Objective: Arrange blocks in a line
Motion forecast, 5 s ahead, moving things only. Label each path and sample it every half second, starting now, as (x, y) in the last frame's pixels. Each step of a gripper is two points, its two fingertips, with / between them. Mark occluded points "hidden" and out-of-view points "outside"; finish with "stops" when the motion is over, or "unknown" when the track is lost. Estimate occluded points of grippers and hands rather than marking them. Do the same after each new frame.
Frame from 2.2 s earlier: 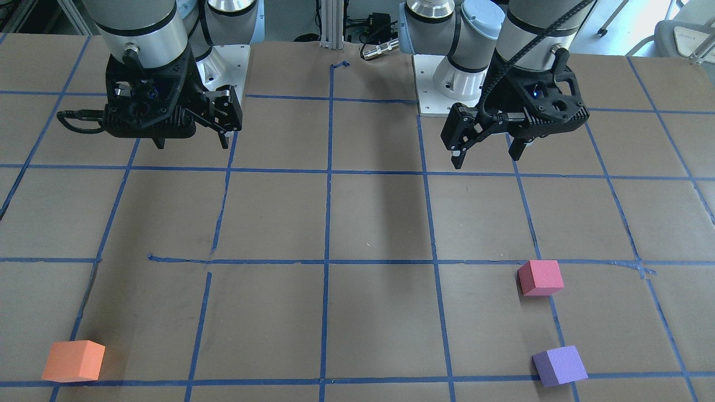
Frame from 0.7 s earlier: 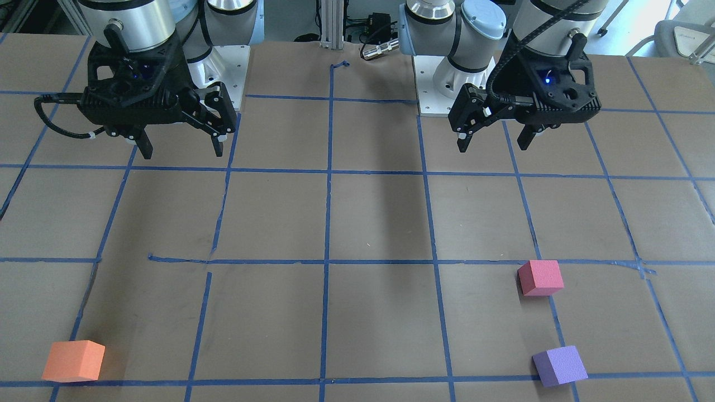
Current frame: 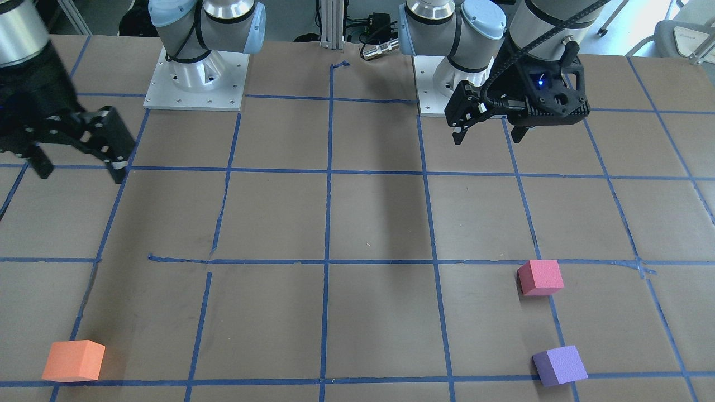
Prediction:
orange block: (74, 361) (74, 361) (74, 361) (74, 361) (74, 361) (75, 361) (77, 361) (114, 361) (205, 359) (296, 356) (318, 356)
robot's right gripper: (124, 180)/(55, 175) (39, 278)/outside (70, 341)/(9, 354) (90, 345)/(36, 359) (92, 351)/(43, 358) (99, 357)/(53, 360) (97, 361)/(67, 363) (117, 362)/(87, 364) (248, 354)/(218, 354) (316, 345)/(287, 343) (348, 345)/(319, 344)

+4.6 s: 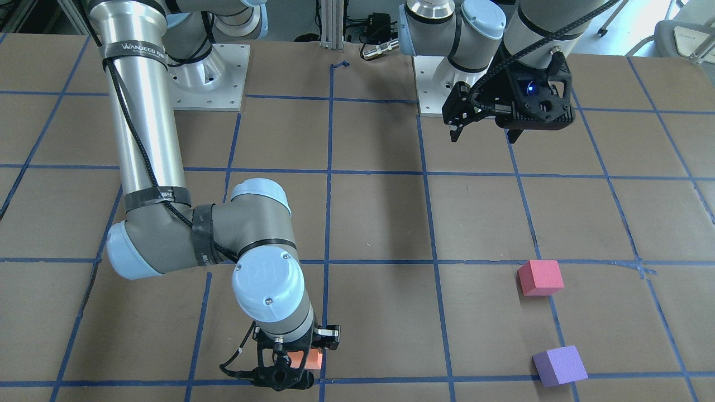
orange block: (305, 356) (320, 356) (334, 356) (337, 355) stops
robot's left gripper: (507, 140)/(455, 139) (523, 141)/(470, 142) (532, 147)/(480, 147) (533, 154)/(481, 155) (534, 155)/(482, 156) (534, 155)/(482, 156) (521, 181)/(469, 183) (461, 243)/(411, 246) (404, 299)/(355, 304) (373, 333)/(325, 340) (363, 345)/(317, 354)
robot's right gripper: (321, 345)/(291, 343) (349, 345)/(321, 345) (351, 346)/(323, 346) (353, 349)/(325, 348) (363, 350)/(326, 348) (331, 349)/(279, 347) (225, 266)/(162, 259) (204, 162)/(152, 157) (197, 173)/(138, 168) (203, 126)/(147, 119) (197, 148)/(139, 140)

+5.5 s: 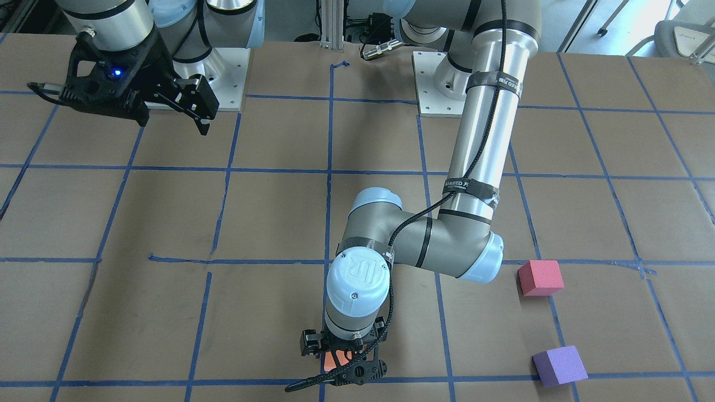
orange block: (342, 353) (344, 353) (376, 352) (462, 346) (542, 329) (557, 326) (562, 325) (562, 323) (556, 321) stops
robot's left gripper: (362, 346)/(317, 355) (351, 356)/(322, 362) (382, 352)/(354, 357) (468, 348)/(440, 355) (549, 329)/(523, 333) (578, 324)/(552, 325) (574, 328)/(549, 330) (566, 324)/(541, 326) (560, 322)/(536, 324) stops
robot's right gripper: (204, 132)/(148, 124) (200, 144)/(143, 138) (199, 145)/(142, 138) (199, 144)/(142, 138) (199, 142)/(142, 138) (202, 139)/(143, 140) (203, 138)/(143, 141) (212, 139)/(153, 143) stops

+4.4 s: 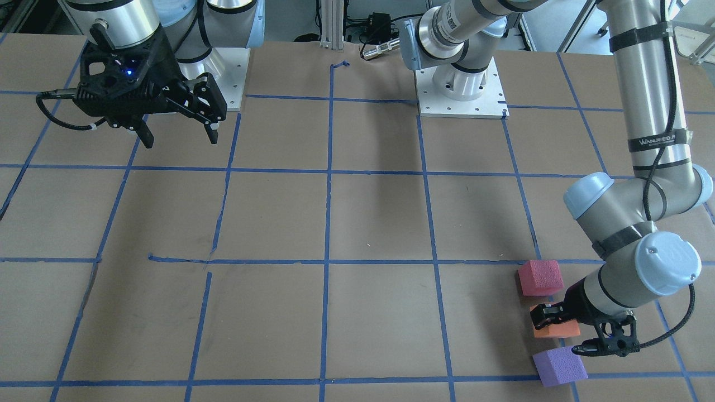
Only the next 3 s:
robot's left gripper: (560, 323)/(536, 325) (557, 324)/(534, 326) (558, 324)/(533, 327) (567, 322)/(528, 328) (560, 303)/(518, 306) (539, 273)/(491, 274) (507, 196)/(452, 193)

